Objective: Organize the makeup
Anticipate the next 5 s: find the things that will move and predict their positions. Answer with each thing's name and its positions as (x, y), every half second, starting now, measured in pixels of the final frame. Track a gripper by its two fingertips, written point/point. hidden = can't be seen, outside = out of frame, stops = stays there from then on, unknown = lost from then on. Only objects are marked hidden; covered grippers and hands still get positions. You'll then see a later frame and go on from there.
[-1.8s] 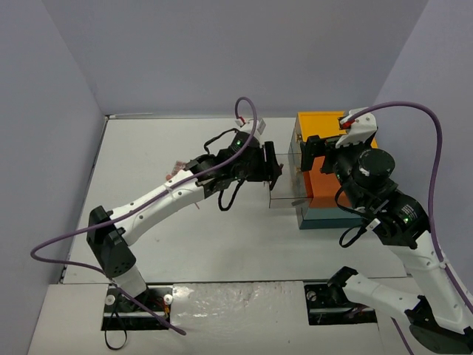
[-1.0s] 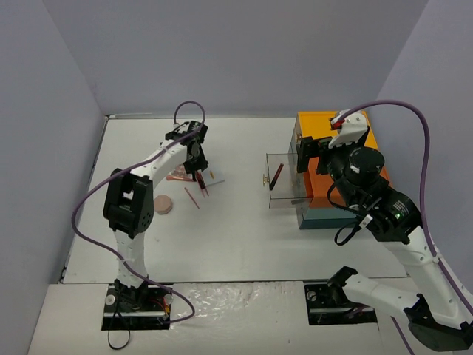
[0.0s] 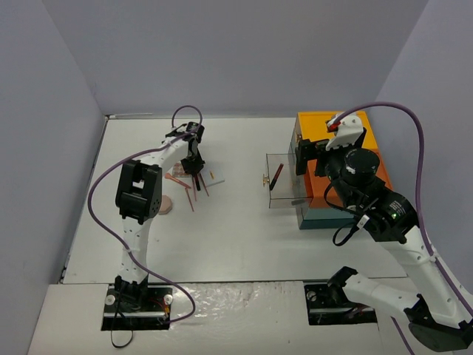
red lip gloss with black cap: (197, 180) (197, 176) (230, 144) (279, 176) (283, 188) (277, 186) hidden hidden hidden hidden hidden
small clear drawer of the orange tier: (288, 180) (288, 180) (288, 180) (288, 180) (288, 180) (288, 180) (291, 180) (321, 179) (326, 179) stops
robot's left gripper: (195, 173)/(198, 172) (196, 172)/(197, 171) (238, 129)/(239, 128) (283, 161)/(284, 161) (269, 161)/(289, 159) (160, 152)/(188, 144) (121, 186)/(149, 178) stops
robot's right gripper: (297, 148)/(330, 141) (296, 148)/(330, 141) (292, 147)/(325, 140) (292, 146)/(325, 138) (290, 146)/(323, 138) (235, 156)/(262, 145) (236, 165)/(264, 161) (269, 165)/(296, 163) (273, 165)/(301, 161) (260, 165)/(286, 157) (268, 167)/(292, 160)

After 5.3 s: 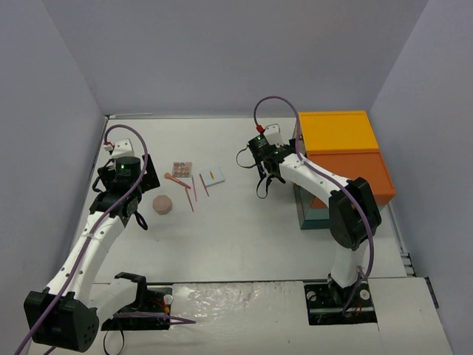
wide clear drawer of the light teal tier: (315, 175) (315, 175) (304, 175) (301, 175) (295, 175) (292, 175) (288, 175) stops
large coral makeup brush: (177, 180) (177, 180) (177, 180) (177, 180) (177, 180) (177, 180) (177, 180) (177, 180) (177, 181) (195, 161) (252, 149)
robot's left gripper: (122, 184)/(149, 176) (122, 184)/(149, 176) (122, 184)/(149, 176) (122, 184)/(149, 176) (123, 184)/(150, 176) (137, 187)/(163, 181) (170, 181)/(183, 175) (175, 188)/(181, 183) (177, 182)/(178, 181) (184, 163)/(184, 163) (268, 142)/(268, 142)
robot's right gripper: (273, 170)/(297, 165) (270, 171)/(294, 166) (254, 172)/(279, 167) (263, 161)/(289, 158) (255, 176)/(280, 172) (250, 169)/(275, 163) (273, 144)/(303, 141) (283, 154)/(313, 150) (282, 158)/(312, 153) (282, 159)/(312, 153) (292, 152)/(324, 148)

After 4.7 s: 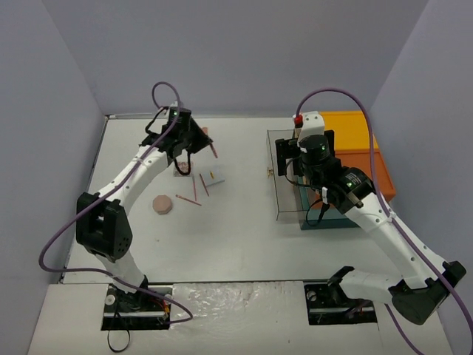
large coral makeup brush: (210, 143) (280, 154) (290, 174) stops
thin coral makeup brush: (188, 200) (188, 200) (188, 200) (188, 200) (188, 200) (188, 200) (188, 200) (188, 204) (203, 198) (255, 165) (285, 183)
robot's left gripper: (212, 143)/(213, 142) (281, 150)/(283, 149) (256, 161)/(272, 154) (187, 189)/(205, 175) (184, 196)/(193, 186) (184, 199)/(189, 193) (187, 201)/(189, 199) (188, 203)/(188, 203) (199, 203)/(199, 203) (271, 152)/(271, 152) (277, 164)/(288, 161)
robot's right gripper: (282, 158)/(313, 153) (299, 149)/(332, 146) (301, 148)/(334, 145) (292, 150)/(324, 144) (291, 153)/(323, 147) (293, 155)/(325, 149) (293, 155)/(325, 149) (294, 156)/(325, 150) (294, 156)/(326, 150) (292, 153)/(323, 147) (294, 151)/(326, 147)

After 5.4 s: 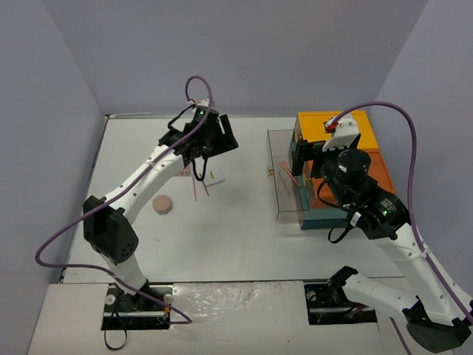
thin pink makeup brush: (194, 188) (194, 188) (198, 186) (202, 183) (280, 174) (291, 178) stops
thin coral makeup brush: (204, 185) (204, 185) (204, 185) (204, 185) (204, 185) (204, 185) (204, 185) (203, 185) (202, 187) (232, 187) (262, 188)
robot's left gripper: (222, 151)/(236, 146) (189, 188)/(199, 186) (191, 186)/(193, 185) (205, 181)/(205, 181) (284, 150)/(285, 150) (259, 161)/(274, 158) (205, 183)/(217, 180) (201, 192)/(209, 189) (200, 195)/(200, 195) (232, 168)/(232, 168) (290, 165)/(293, 164)

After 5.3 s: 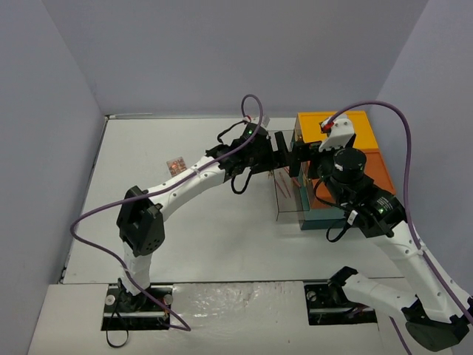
wide clear drawer of the light teal tier: (287, 175) (287, 175) (287, 175) (306, 175) (318, 175) stops
wide clear drawer of the dark teal tier: (313, 187) (313, 187) (313, 187) (314, 187) (315, 188) (316, 188) (316, 188) (313, 188) (304, 188) (298, 188) (298, 188)
robot's left gripper: (274, 167)/(293, 162) (173, 168)/(197, 158) (124, 188)/(151, 180) (116, 191)/(145, 183) (115, 190)/(143, 183) (114, 189)/(143, 182) (115, 189)/(143, 182) (115, 188)/(143, 181) (115, 188)/(143, 181) (121, 188)/(149, 182) (129, 190)/(156, 185)
robot's right gripper: (289, 153)/(320, 148) (247, 155)/(274, 149) (237, 174)/(261, 169) (264, 164)/(289, 163) (273, 163)/(298, 163) (258, 177)/(282, 171) (268, 184)/(291, 179) (270, 186)/(293, 182) (252, 189)/(275, 184) (246, 180)/(270, 176) (263, 178)/(288, 176)

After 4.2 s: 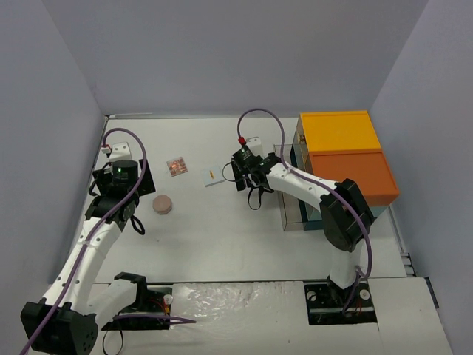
wide clear drawer of the dark teal tier: (298, 188) (298, 188) (298, 188) (283, 189) stops
pink octagonal compact: (163, 204) (163, 204) (163, 204) (163, 204) (163, 204) (163, 204) (165, 199) hidden hidden hidden (274, 177)
robot's left gripper: (115, 189)/(144, 181) (127, 190)/(154, 185) (130, 190)/(157, 186) (137, 192)/(163, 190) (150, 197)/(175, 196) (153, 207)/(176, 206) (161, 203)/(176, 202) (253, 163)/(266, 172) (270, 177)/(280, 187) (275, 168)/(284, 179) (265, 156)/(281, 170)
robot's right gripper: (246, 184)/(270, 180) (251, 174)/(276, 171) (256, 182)/(279, 179) (242, 187)/(264, 181) (250, 154)/(278, 148) (268, 158)/(297, 152) (272, 158)/(300, 154) (278, 143)/(308, 136) (293, 138)/(325, 128) (292, 142)/(323, 133) (287, 145)/(317, 135)

